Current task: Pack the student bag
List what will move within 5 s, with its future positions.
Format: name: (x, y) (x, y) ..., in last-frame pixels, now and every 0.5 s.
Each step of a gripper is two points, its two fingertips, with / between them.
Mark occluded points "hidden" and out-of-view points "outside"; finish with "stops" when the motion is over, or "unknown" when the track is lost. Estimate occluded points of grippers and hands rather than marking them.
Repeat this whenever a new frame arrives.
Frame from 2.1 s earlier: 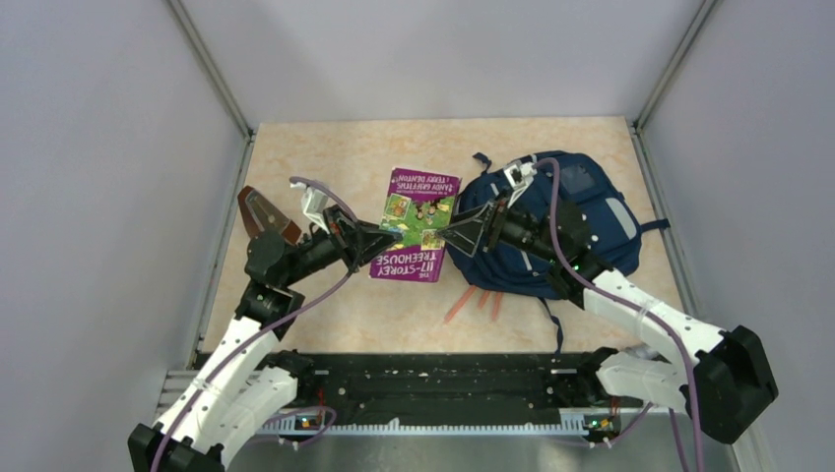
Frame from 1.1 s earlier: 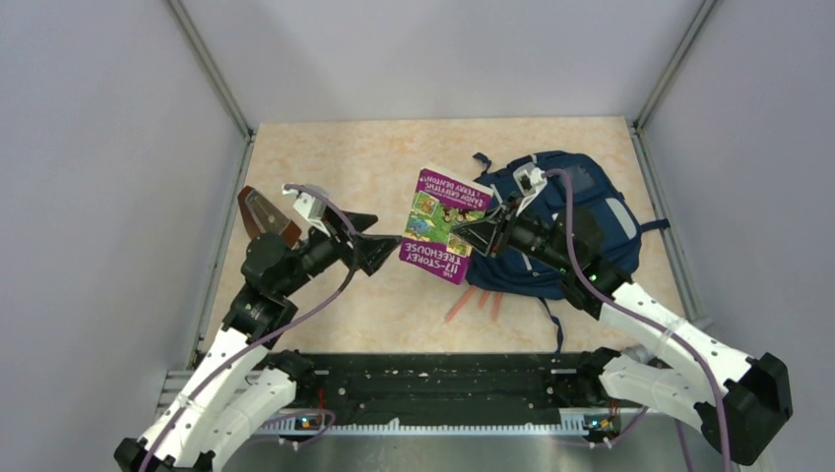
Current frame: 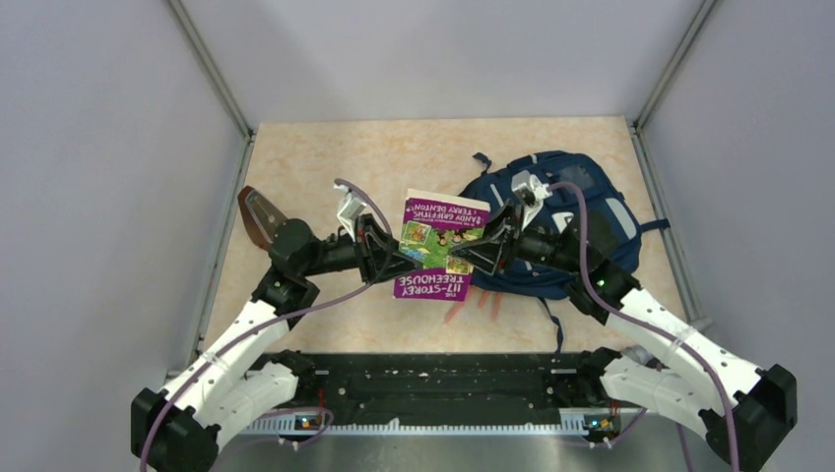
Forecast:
purple paperback book: (438, 246) (402, 232) (392, 236) (394, 237) (424, 246) (458, 250) (475, 257) (499, 237) (504, 228) (514, 236) (514, 236)
robot's left gripper: (421, 256)/(422, 261) (388, 246)/(394, 247) (377, 251)/(384, 251) (380, 252)/(386, 252) (408, 259)/(413, 260) (441, 259)/(445, 259) (459, 263)/(463, 263) (489, 239)/(492, 237) (497, 230)/(505, 226) (453, 219)/(475, 222) (422, 211)/(449, 215)
robot's right gripper: (449, 248)/(453, 236) (466, 243)/(491, 225) (467, 276)/(491, 259) (487, 265)/(498, 258) (508, 236)/(509, 235) (514, 229)/(515, 228) stops

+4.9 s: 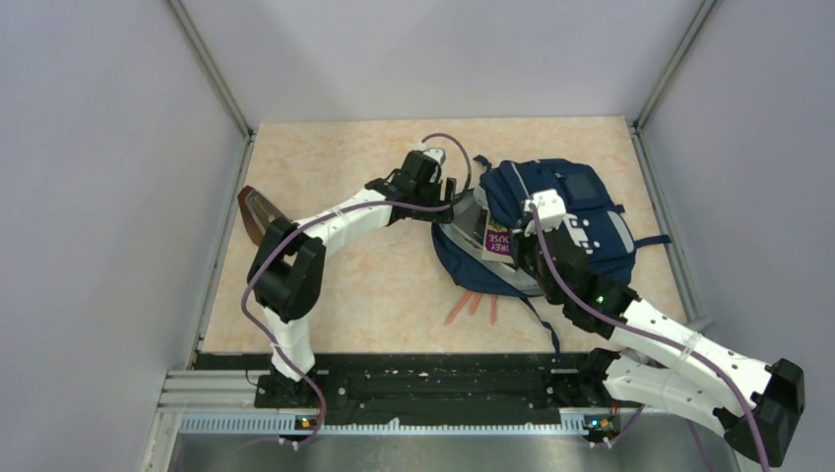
purple paperback book: (514, 236) (513, 236) (505, 220) (451, 191) (417, 200) (430, 205) hidden hidden hidden hidden hidden
navy blue backpack: (536, 228) (535, 228) (523, 215) (467, 189) (418, 193) (407, 197) (410, 203) (410, 203) (410, 203) (412, 202) (416, 199)
orange pen: (484, 287) (484, 287) (488, 284) (470, 255) (468, 254) (470, 253) (470, 253) (470, 253) (470, 253) (472, 252) (476, 250)
robot's left gripper: (424, 214)/(451, 217) (436, 214)/(438, 214) (436, 197)/(436, 197) (388, 199)/(388, 199) (390, 240)/(390, 240) (432, 255)/(437, 255) (396, 242)/(428, 246) (340, 266)/(371, 257) (339, 262)/(368, 251) (336, 265)/(364, 253) (362, 263)/(382, 259)
robot's right gripper: (513, 228)/(515, 228) (511, 230)/(513, 230) (514, 201)/(515, 201) (466, 164)/(468, 163) (428, 157)/(429, 157) (439, 171)/(457, 164) (483, 194)/(517, 190) (479, 255)/(505, 258) (464, 256)/(486, 263) (470, 244)/(471, 245) (489, 228)/(490, 228)

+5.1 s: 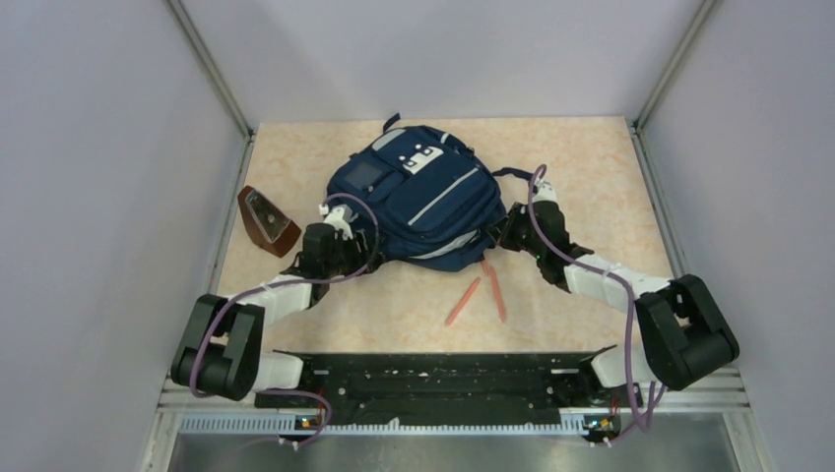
robot's left gripper: (369, 260)/(384, 258) (373, 247)/(390, 249) (384, 254)/(395, 255) (388, 257)/(398, 258) (395, 261)/(395, 261) (419, 269)/(419, 269) (472, 258)/(472, 258) (468, 252)/(480, 257) (418, 264)/(440, 264) (388, 264)/(411, 254) (388, 268)/(408, 256)
robot's right gripper: (490, 228)/(491, 228) (490, 227)/(491, 227) (494, 225)/(495, 226) (497, 225)/(498, 225) (497, 225)/(498, 225) (499, 224)/(500, 224) (497, 225)/(498, 225) (493, 226)/(514, 230) (473, 247)/(495, 245) (459, 274)/(476, 270) (460, 262)/(477, 260)

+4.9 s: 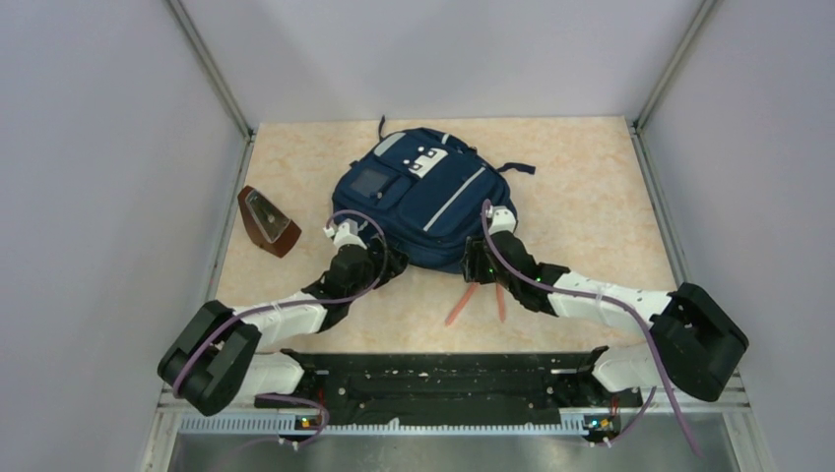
navy blue backpack: (425, 200) (425, 200) (422, 198) (415, 197) (410, 197) stops
orange pen: hidden hidden hidden (478, 250) (462, 253) stops
robot's left gripper: (388, 268)/(408, 256) (400, 264)/(412, 256) (406, 252)/(406, 252) (385, 243)/(385, 243) (367, 238)/(367, 238) (362, 219)/(381, 218) (431, 241)/(445, 255) (444, 236)/(456, 250) (451, 243)/(451, 243) stops
robot's right gripper: (461, 264)/(477, 261) (467, 259)/(475, 257) (471, 254)/(473, 254) (486, 241)/(487, 241) (489, 238)/(490, 238) (483, 240)/(484, 240) (481, 239)/(482, 239) (481, 239)/(482, 239) (475, 241)/(476, 241) (470, 244)/(475, 243) (468, 245)/(469, 245)

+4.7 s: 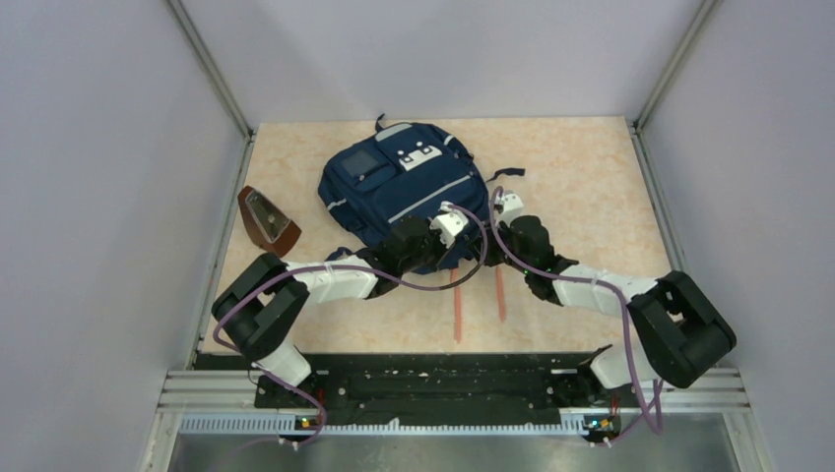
navy blue backpack: (406, 197) (406, 197) (400, 207) (395, 216) (394, 221) (394, 223) (395, 224) (397, 226) (397, 228) (394, 232) (390, 236)
robot's left gripper: (452, 244)/(452, 244) (447, 241)/(447, 241) (414, 248)/(414, 248) (390, 260)/(390, 260) (394, 242)/(420, 262) (429, 244)/(452, 266) (440, 252)/(441, 252) (441, 254)/(441, 254) (431, 258)/(431, 258) (412, 263)/(412, 263) (404, 264)/(404, 265)
robot's right gripper: (467, 244)/(473, 242) (472, 239)/(473, 239) (482, 231)/(483, 231) (477, 236)/(478, 236) (470, 244)/(471, 244) (471, 246)/(472, 246) (474, 246)/(475, 245) (479, 243)/(480, 243) (479, 240)/(480, 240) (477, 229)/(478, 229) (468, 225)/(470, 224)

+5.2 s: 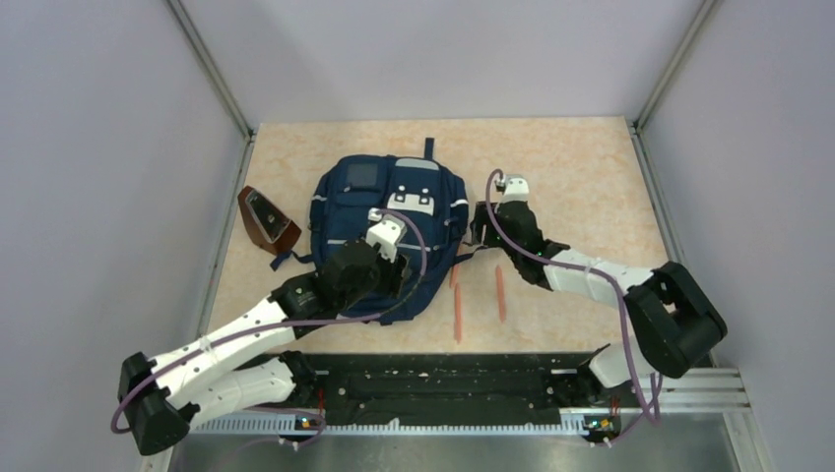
robot's left gripper: (387, 258)/(409, 271) (358, 239)/(393, 248) (345, 248)/(380, 254) (340, 247)/(375, 256) (339, 251)/(373, 261) (343, 255)/(376, 264) (365, 278)/(392, 282) (336, 255)/(369, 251) (340, 245)/(358, 240) (352, 245)/(357, 243) (360, 241)/(360, 241)
robot's right gripper: (472, 224)/(496, 222) (472, 228)/(500, 224) (455, 240)/(479, 237) (434, 248)/(452, 234) (435, 255)/(445, 237) (434, 252)/(437, 245) (440, 242)/(440, 241) (452, 213)/(453, 212) stops

